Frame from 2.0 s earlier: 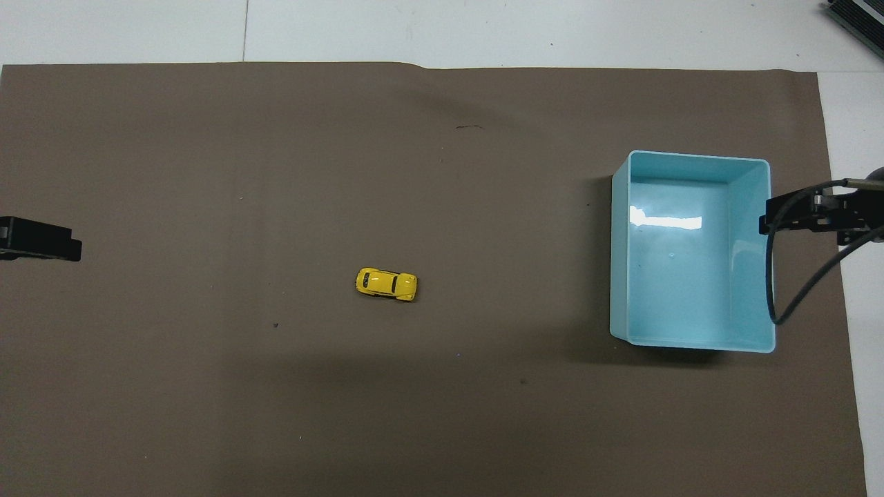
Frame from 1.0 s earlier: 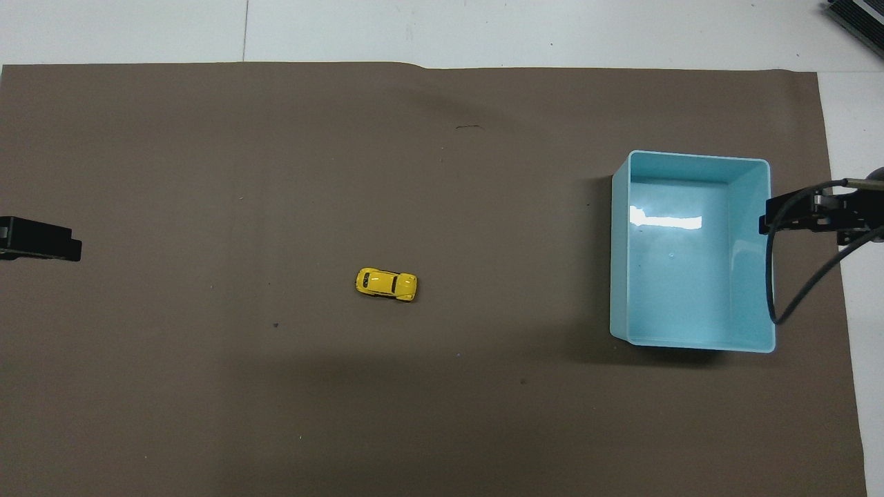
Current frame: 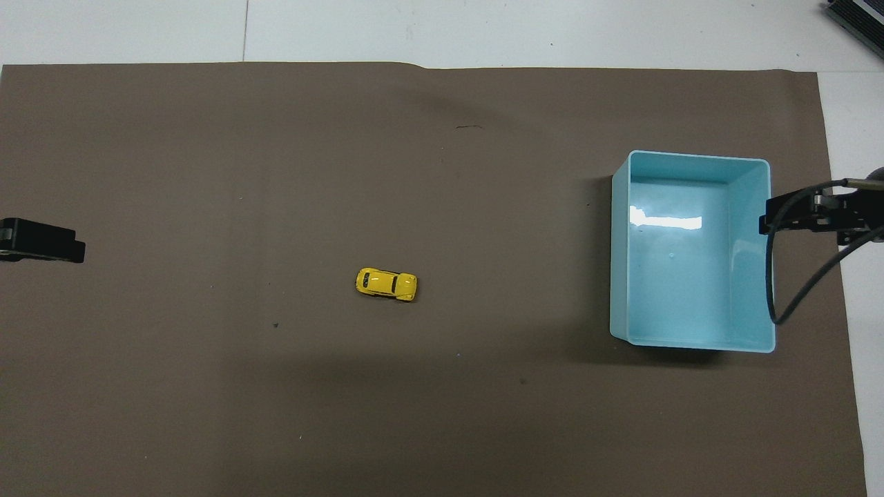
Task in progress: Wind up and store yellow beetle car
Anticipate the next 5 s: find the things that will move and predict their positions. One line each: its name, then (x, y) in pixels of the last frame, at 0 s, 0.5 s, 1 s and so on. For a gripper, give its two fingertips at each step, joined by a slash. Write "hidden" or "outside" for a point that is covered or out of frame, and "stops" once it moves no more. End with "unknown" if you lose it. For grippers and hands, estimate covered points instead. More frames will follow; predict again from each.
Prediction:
robot's left gripper: (79, 252)/outside (82, 268)/outside (89, 255)/(6, 298) (85, 246)/(22, 313) (162, 229)/(124, 299) (246, 212)/(228, 279) (318, 210)/(311, 270) (362, 230)/(360, 283) (371, 245)/(369, 296) (377, 265)/(376, 315) (385, 272)/(383, 320)

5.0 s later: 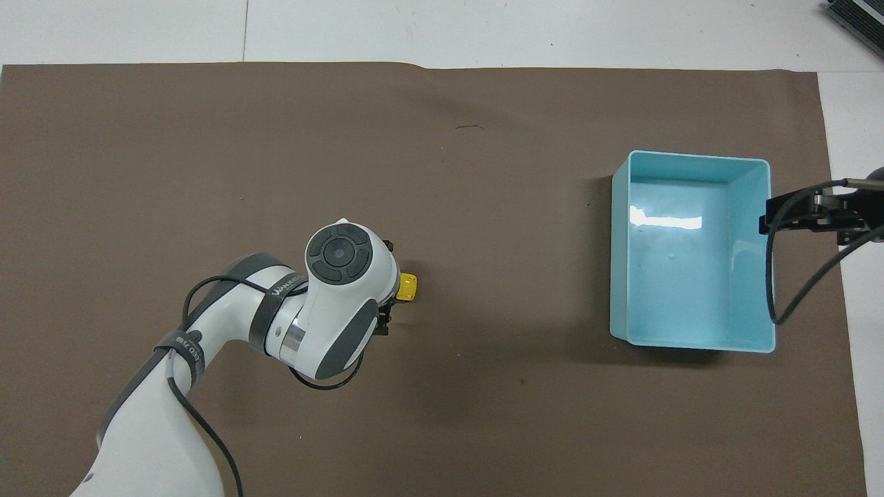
yellow beetle toy car: (387, 284) (387, 284) (387, 284) (380, 283) (360, 280) (339, 277) (368, 278) (500, 288) (574, 290) stops
robot's left gripper: (385, 272)/(383, 320) (382, 270)/(379, 317) (381, 279)/(380, 301) (369, 276)/(368, 298) (334, 269)/(332, 291) (326, 267)/(325, 289) (314, 243)/(312, 290) (316, 223)/(314, 273) (316, 200)/(314, 251) (320, 185)/(310, 237) (316, 164)/(293, 214)
robot's right gripper: (840, 236)/(766, 226) (840, 236)/(766, 226) (840, 236)/(766, 226) (840, 236)/(766, 226) (840, 236)/(766, 226) (840, 236)/(766, 226) (840, 236)/(766, 226) (834, 237)/(760, 227) (809, 234)/(738, 216) (758, 243)/(701, 202) (696, 257)/(660, 202)

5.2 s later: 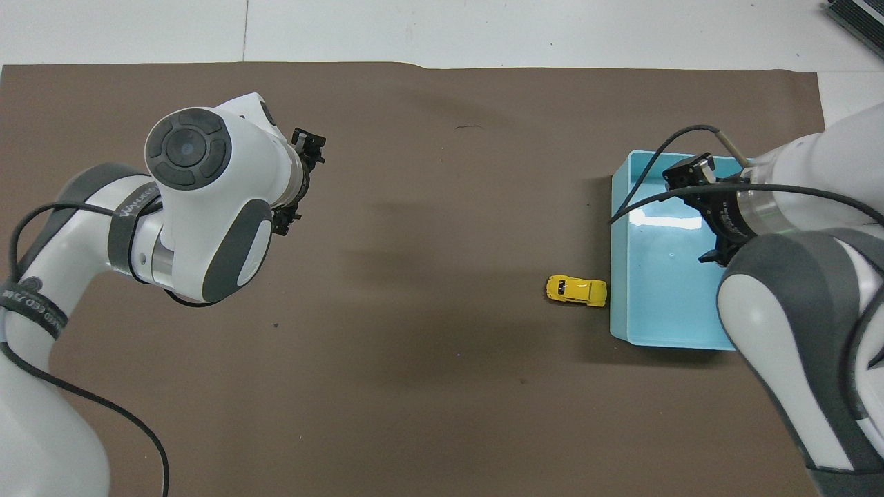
yellow beetle toy car: (576, 290) (576, 290) (576, 290) (576, 290) hidden hidden hidden (574, 250) (610, 230) (653, 221) (716, 221)
robot's left gripper: (313, 154)/(285, 204) (283, 153)/(239, 194) (255, 163)/(197, 190) (230, 185)/(164, 196) (169, 198)/(94, 205) (84, 225)/(2, 230) (80, 262)/outside (85, 265)/(2, 267) (87, 263)/(4, 267) (84, 249)/(0, 254) (93, 248)/(9, 252)
robot's right gripper: (667, 263)/(638, 208) (628, 264)/(612, 208) (594, 272)/(590, 218) (579, 296)/(576, 246) (575, 322)/(568, 281) (574, 309)/(571, 284) (558, 290)/(553, 262) (571, 265)/(558, 237) (632, 246)/(607, 223) (707, 235)/(675, 224) (735, 242)/(703, 237)

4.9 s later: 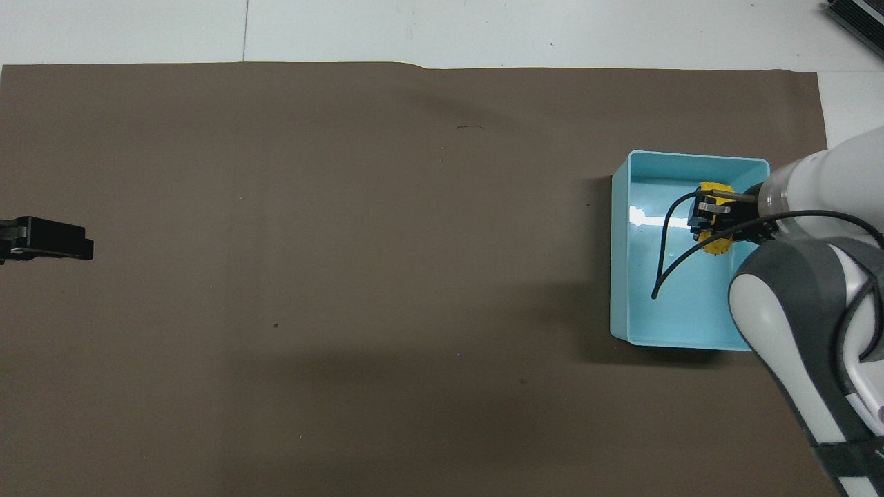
yellow beetle toy car: (716, 218) (717, 229) (707, 245) (691, 251) (679, 256) stops
robot's right gripper: (739, 238)/(706, 232) (733, 252)/(703, 250) (704, 266)/(677, 265) (690, 273)/(661, 271) (714, 264)/(665, 261) (775, 236)/(718, 231) (842, 234)/(774, 225) (849, 260)/(773, 246) (878, 257)/(796, 241) stops

